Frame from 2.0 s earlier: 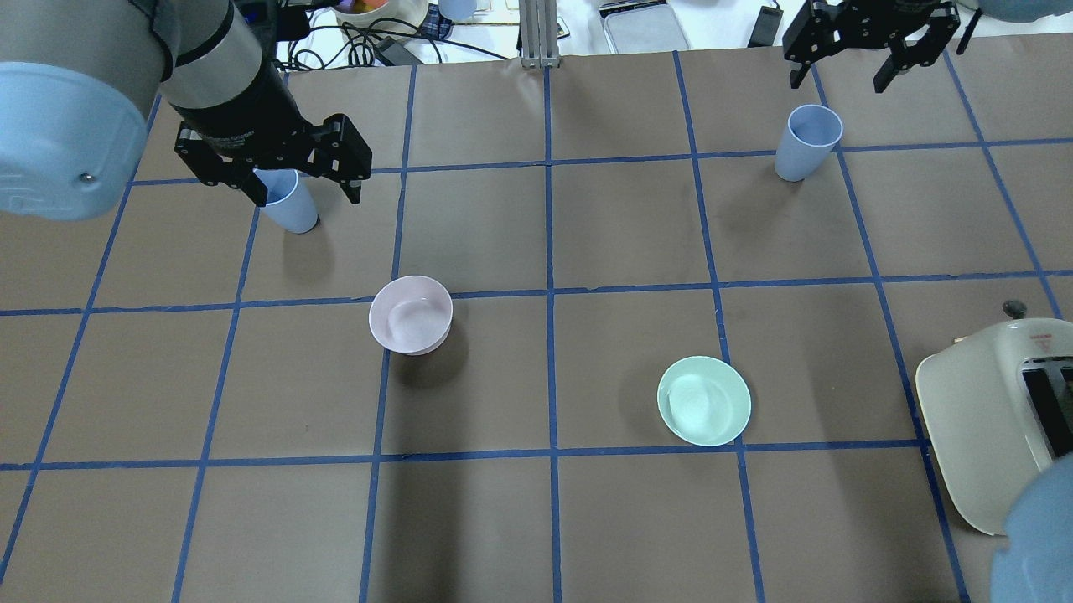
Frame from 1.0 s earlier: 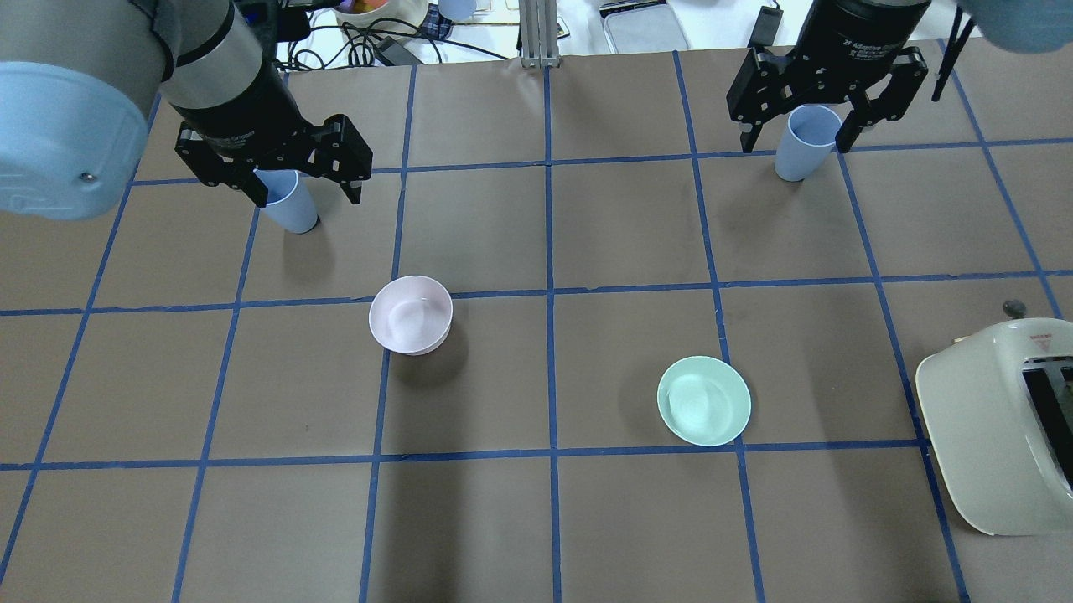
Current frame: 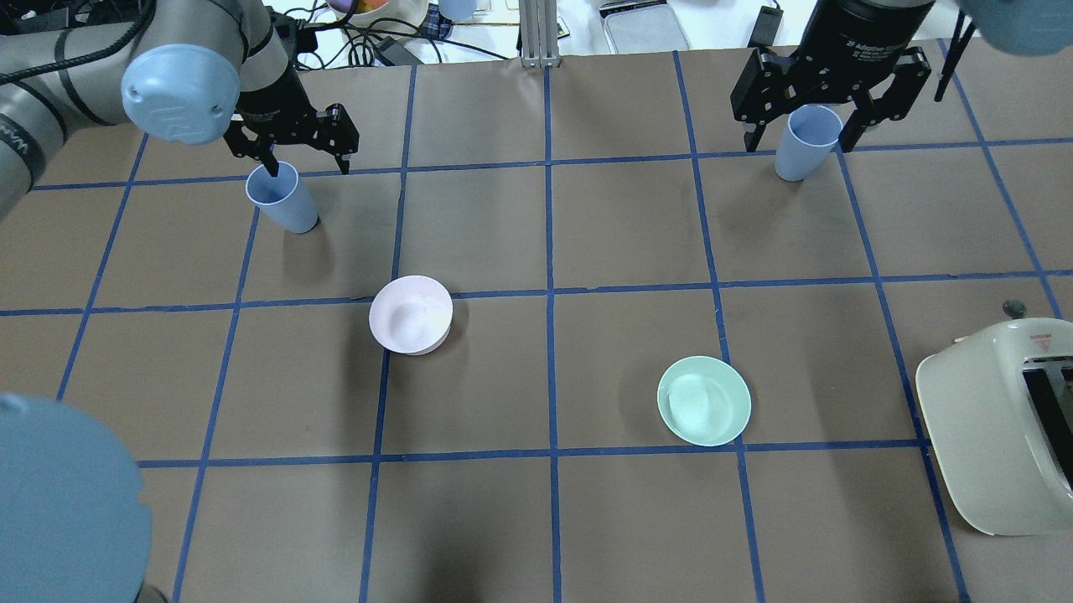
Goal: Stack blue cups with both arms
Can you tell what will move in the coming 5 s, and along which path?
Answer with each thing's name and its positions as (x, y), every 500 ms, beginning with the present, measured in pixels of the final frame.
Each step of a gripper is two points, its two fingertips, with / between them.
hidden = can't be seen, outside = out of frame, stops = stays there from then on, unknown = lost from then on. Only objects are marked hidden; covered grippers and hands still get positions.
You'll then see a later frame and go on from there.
blue cup: (285, 198) (285, 198) (294, 198) (358, 210) (444, 227) (529, 244) (552, 249) stops
robot's left gripper: (277, 173)/(341, 169) (263, 185)/(316, 181) (299, 185)/(314, 184) (385, 163)/(388, 163) (523, 197)/(526, 197) (562, 225)/(565, 224) (538, 227)/(580, 225) (446, 226)/(523, 223) (319, 235)/(402, 233) (269, 222)/(354, 219) (258, 217)/(344, 215)
robot's right gripper: (752, 146)/(839, 147) (752, 146)/(839, 147) (750, 147)/(837, 148) (756, 143)/(842, 145) (783, 135)/(870, 137) (789, 134)/(877, 136) (789, 134)/(877, 137) (790, 134)/(877, 138) (811, 94)/(892, 98) (838, 45)/(910, 45) (837, 68)/(902, 69)

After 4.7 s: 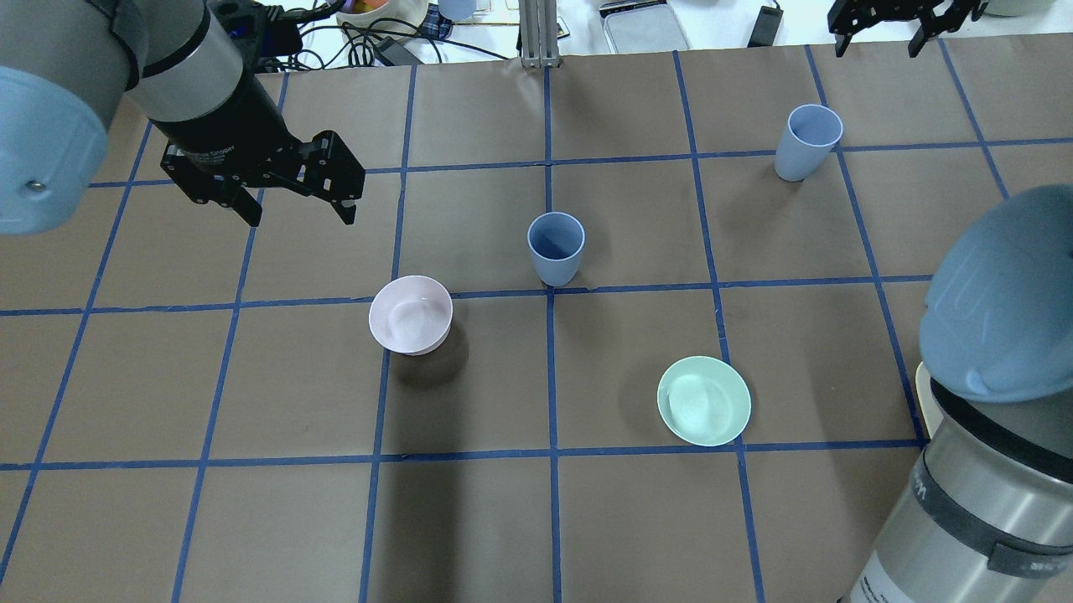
blue cup: (808, 142) (808, 142) (808, 142) (808, 142) (808, 142) (808, 128) (729, 132) (618, 167) (564, 189) (552, 200) (553, 211)
robot's right gripper: (842, 51)/(910, 52) (832, 80)/(895, 81) (821, 109)/(879, 111) (815, 116)/(870, 119) (819, 136)/(851, 138) (833, 129)/(836, 129) (759, 129)/(763, 129) (644, 166)/(647, 166) (583, 191)/(587, 191) (580, 202)/(583, 202) (581, 207)/(585, 207)

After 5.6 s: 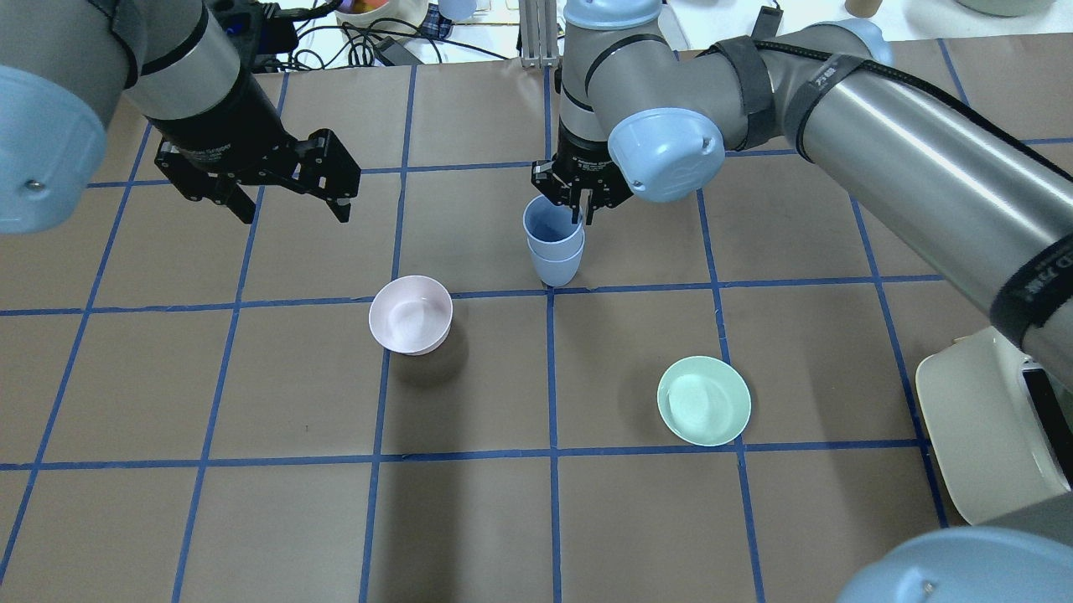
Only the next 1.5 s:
robot's right gripper: (576, 218)/(589, 219) (589, 163)/(641, 168) (727, 95)/(803, 96) (779, 100)/(868, 95)

